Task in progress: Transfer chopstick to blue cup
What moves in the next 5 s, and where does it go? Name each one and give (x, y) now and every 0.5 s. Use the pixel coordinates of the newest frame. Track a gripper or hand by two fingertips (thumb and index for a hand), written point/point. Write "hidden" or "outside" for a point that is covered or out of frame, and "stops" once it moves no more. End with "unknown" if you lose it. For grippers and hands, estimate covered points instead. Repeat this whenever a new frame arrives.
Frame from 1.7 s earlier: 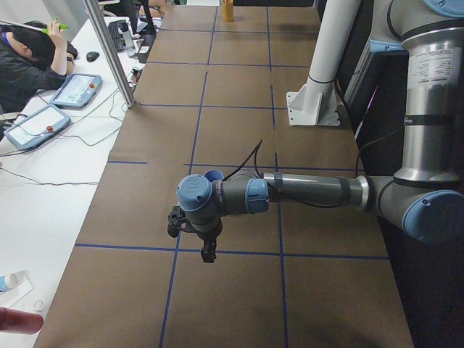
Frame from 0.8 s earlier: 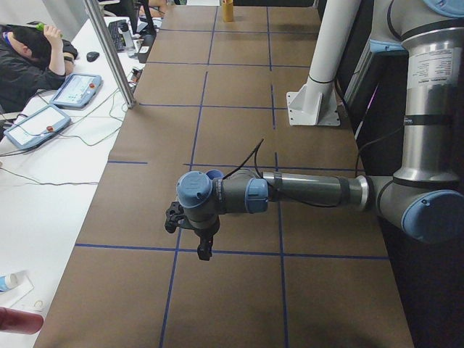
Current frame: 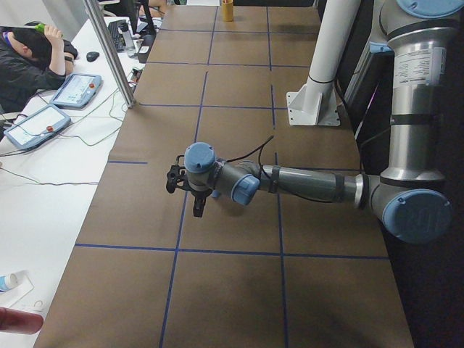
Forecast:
blue cup: (215, 184) (215, 184) (215, 184) (215, 184) (214, 181) (213, 147) (213, 120) (215, 104) (218, 92) (220, 95) (221, 98)
green-handled stick: (28, 28) (27, 28) (27, 28) (27, 28) (26, 28) (29, 31) (30, 35) (30, 43) (30, 49) stops
left gripper: (197, 216)/(200, 212) (201, 209)/(204, 204) (205, 203)/(207, 197) (209, 197)/(211, 190) (211, 192)/(212, 186) (210, 154)/(212, 150) (212, 125)/(213, 122) (216, 108)/(217, 105) (219, 95)/(220, 92) (221, 97)/(221, 94) (222, 100)/(222, 96)
hand on the left: (45, 30)/(47, 25) (44, 31)/(47, 26) (44, 31)/(46, 26) (43, 31)/(46, 27) (43, 32)/(46, 28) (51, 36)/(54, 32) (57, 43)/(61, 39) (60, 54)/(66, 50) (63, 64)/(70, 60) (62, 65)/(69, 62) (61, 66)/(68, 64)

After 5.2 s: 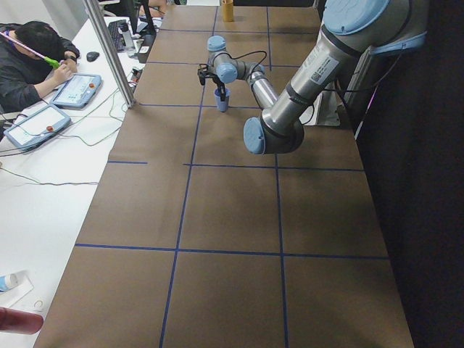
left gripper: (223, 101)/(223, 97) (218, 96)/(218, 93) (213, 92)/(214, 88) stops
hand on the right: (68, 57)/(73, 59) (66, 57)/(66, 58) (63, 58)/(58, 58) (62, 56)/(58, 52) (61, 46)/(59, 38) (57, 31)/(50, 24) (55, 31)/(48, 23) stops

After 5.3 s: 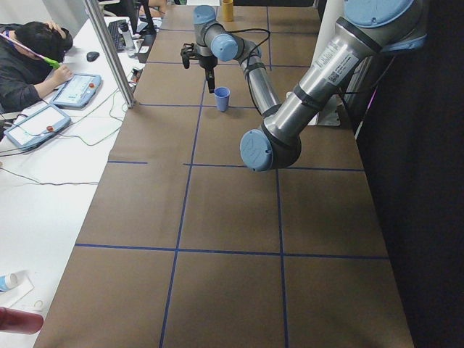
pink chopstick: hidden hidden hidden (206, 40) (209, 56) (212, 74) hidden hidden hidden hidden hidden
left gripper: (212, 93)/(213, 89) (194, 120)/(200, 112) (176, 148)/(187, 135) (159, 176)/(174, 159) (156, 185)/(172, 167) (155, 193)/(171, 174) (154, 195)/(170, 176) (154, 194)/(170, 175) (155, 195)/(170, 176) (159, 205)/(172, 188) (170, 231)/(178, 223)
right gripper: outside outside outside (196, 21)/(199, 20) (200, 39)/(203, 37) (204, 58)/(207, 56) (211, 66)/(213, 63) (220, 69)/(221, 64) (214, 50)/(216, 45) (211, 38)/(212, 33) outside

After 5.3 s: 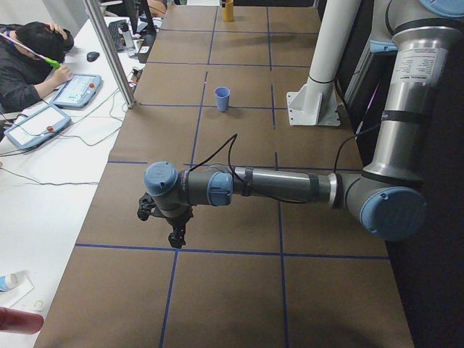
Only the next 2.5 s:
left gripper: (176, 247)/(182, 244) (178, 250)/(184, 246) (179, 252)/(185, 249) (181, 256)/(187, 252) (183, 260)/(189, 256) (186, 263)/(191, 259)

